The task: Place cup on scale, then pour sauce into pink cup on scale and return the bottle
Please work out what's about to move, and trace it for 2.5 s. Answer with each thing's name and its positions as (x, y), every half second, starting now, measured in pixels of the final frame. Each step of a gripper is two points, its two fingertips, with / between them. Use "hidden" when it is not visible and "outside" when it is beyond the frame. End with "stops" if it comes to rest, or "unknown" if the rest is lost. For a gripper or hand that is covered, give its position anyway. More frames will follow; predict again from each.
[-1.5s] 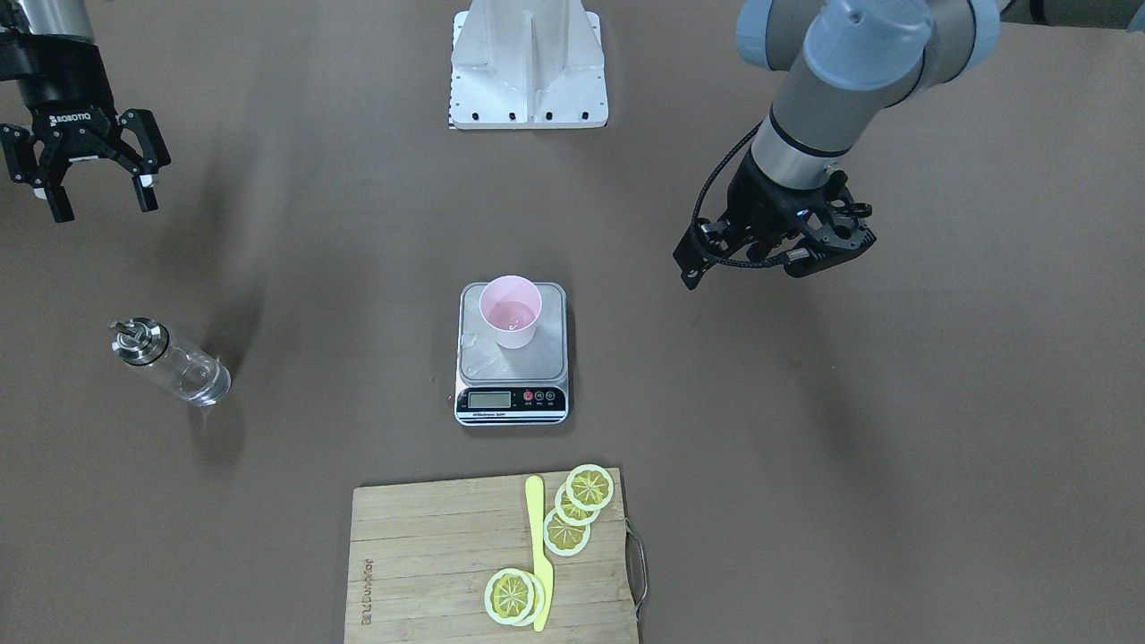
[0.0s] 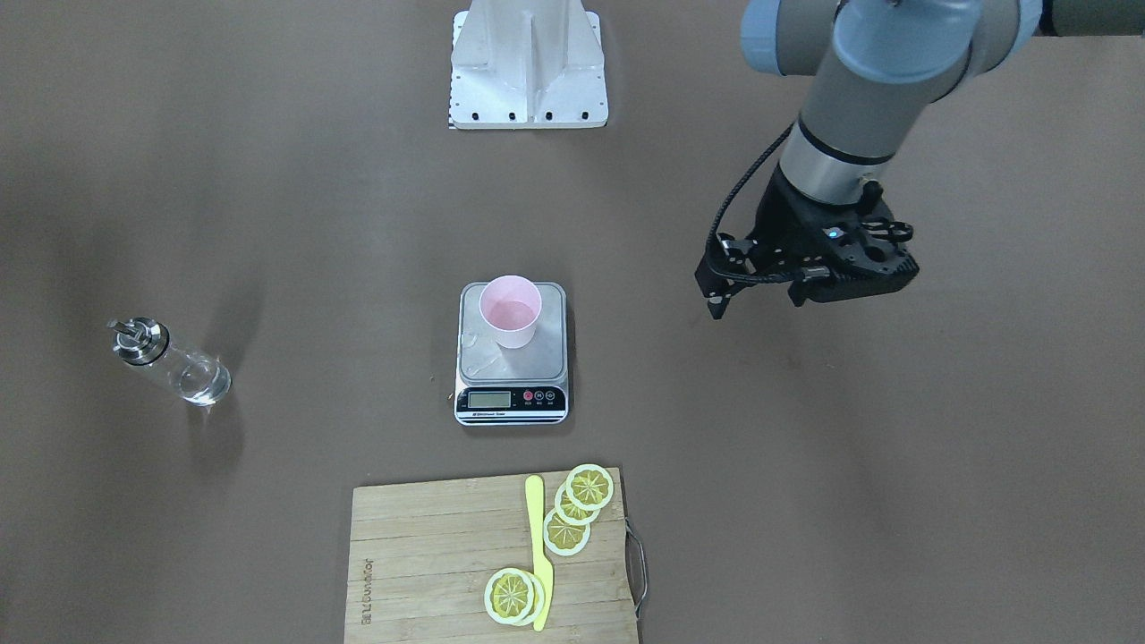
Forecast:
robot's left gripper: (791, 302)/(717, 313) (1076, 344)/(983, 351) outside/(1092, 335) outside outside outside

